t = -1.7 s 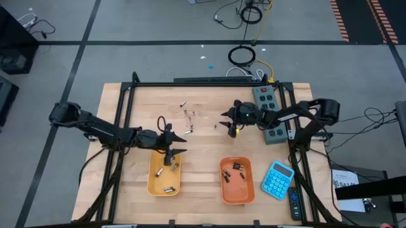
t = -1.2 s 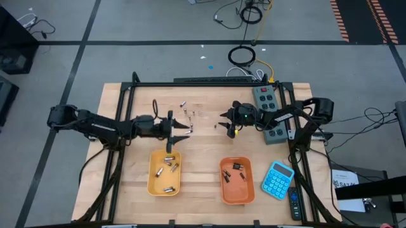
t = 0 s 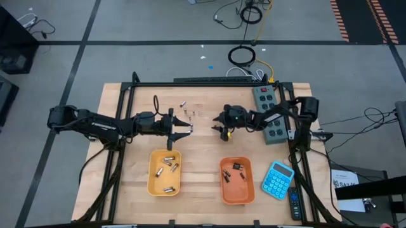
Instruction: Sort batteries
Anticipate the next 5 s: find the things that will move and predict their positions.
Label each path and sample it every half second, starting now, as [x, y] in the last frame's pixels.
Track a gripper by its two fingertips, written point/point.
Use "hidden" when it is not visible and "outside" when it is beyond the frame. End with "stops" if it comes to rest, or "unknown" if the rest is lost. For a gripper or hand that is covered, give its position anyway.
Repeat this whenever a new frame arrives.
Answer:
black battery: [215, 126] [215, 125] [215, 123] [218, 121] [223, 128] [229, 153] [234, 170] [230, 171] stops
robot's left gripper: [191, 126]/[191, 134] [191, 125]/[191, 134] [191, 125]/[191, 134] [191, 126]/[191, 134] [190, 126]/[190, 134] [189, 129]/[189, 137] [189, 129]/[189, 137] [188, 128]/[188, 136] [187, 126]/[188, 134] [186, 122]/[187, 130] [183, 116]/[185, 123]
robot's right gripper: [211, 127]/[213, 120] [213, 125]/[214, 121] [214, 120]/[215, 120] [217, 119]/[218, 118] [222, 127]/[222, 126] [227, 154]/[227, 153] [233, 173]/[233, 172] [231, 173]/[231, 167] [225, 137]/[226, 132] [228, 122]/[229, 118] [227, 121]/[228, 117]

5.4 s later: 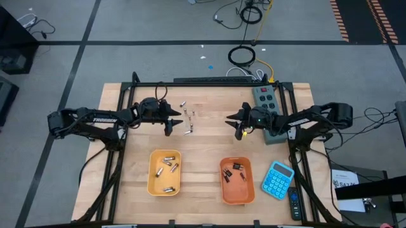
silver battery: [185, 111] [185, 111] [185, 111] [185, 111] [186, 110] [185, 105] [184, 115] [177, 142] [173, 147] [169, 162] hidden
robot's left gripper: [181, 115]/[183, 121] [180, 112]/[182, 119] [181, 109]/[183, 116] [186, 108]/[188, 115] [188, 109]/[189, 111] [187, 105]/[187, 106] [186, 113]/[186, 115] [179, 142]/[179, 144] [175, 147]/[175, 149] [169, 161]/[169, 163] [169, 171]/[168, 173]

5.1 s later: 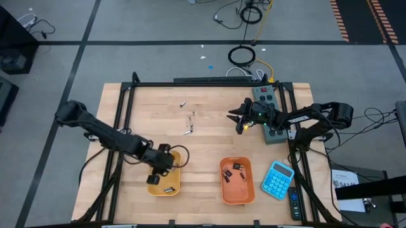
silver battery: hidden [172, 174] [171, 183] stops
robot's left gripper: [170, 170]/[169, 172] [172, 166]/[170, 171] [186, 128]/[186, 133] [182, 109]/[184, 114] [181, 102]/[185, 107] [182, 99]/[185, 104] [185, 102]/[185, 103] [183, 98]/[183, 98] [181, 124]/[181, 124] [172, 151]/[172, 151] [180, 139]/[180, 142]

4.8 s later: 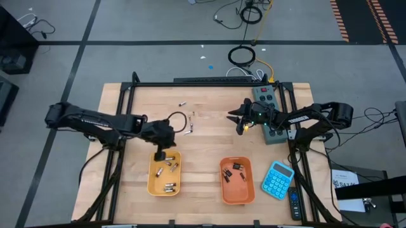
robot's left gripper: [175, 145]/[175, 146] [186, 131]/[186, 136] [191, 130]/[191, 136] [194, 122]/[193, 129] [194, 123]/[193, 130] [193, 125]/[193, 128] [195, 124]/[195, 126] [187, 147]/[186, 149] [170, 160]/[169, 162] [164, 156]/[164, 158] [164, 158]/[163, 164]

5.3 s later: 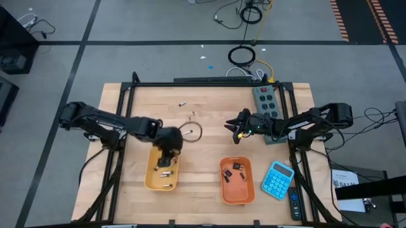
robot's left gripper: [176, 151]/[175, 158] [178, 118]/[179, 125] [176, 109]/[178, 116] [177, 105]/[178, 112] [177, 105]/[178, 112] [180, 102]/[181, 109] [180, 99]/[182, 104] [182, 97]/[185, 104] [180, 98]/[183, 105] [181, 103]/[182, 107] [181, 103]/[181, 103]

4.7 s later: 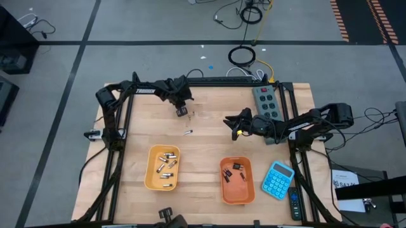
robot's left gripper: [181, 105]/[181, 106] [181, 99]/[181, 100] [182, 96]/[183, 96] [178, 129]/[178, 129] [171, 146]/[171, 147] [159, 157]/[159, 158] [158, 161]/[158, 161] [160, 159]/[159, 160] [161, 156]/[160, 159] [166, 158]/[165, 161] [181, 135]/[181, 139]

